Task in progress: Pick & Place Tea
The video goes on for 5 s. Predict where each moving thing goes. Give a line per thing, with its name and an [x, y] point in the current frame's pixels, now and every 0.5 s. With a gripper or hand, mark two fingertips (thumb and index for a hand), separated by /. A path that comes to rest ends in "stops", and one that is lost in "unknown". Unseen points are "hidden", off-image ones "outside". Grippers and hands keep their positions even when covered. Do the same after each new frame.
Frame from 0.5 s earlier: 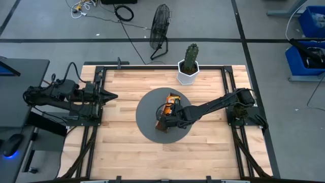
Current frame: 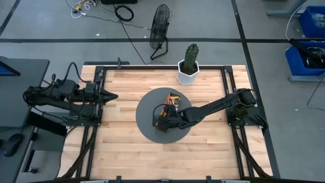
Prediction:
robot's left gripper: [119, 96]/[119, 97] [120, 100]/[120, 100] [122, 104]/[122, 104] [129, 106]/[129, 107] [129, 104]/[129, 104] [129, 102]/[129, 102] stops
robot's right gripper: [158, 120]/[161, 120] [154, 129]/[154, 129] [143, 125]/[143, 125] [154, 121]/[154, 121] [185, 109]/[185, 109] [196, 106]/[196, 106] [200, 105]/[200, 105] [201, 106]/[201, 106] stops

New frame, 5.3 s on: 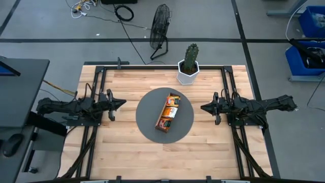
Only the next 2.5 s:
human hand: outside outside [1, 157]/[15, 138] [0, 154]/[12, 139] [0, 152]/[9, 141] [0, 152]/[9, 141]

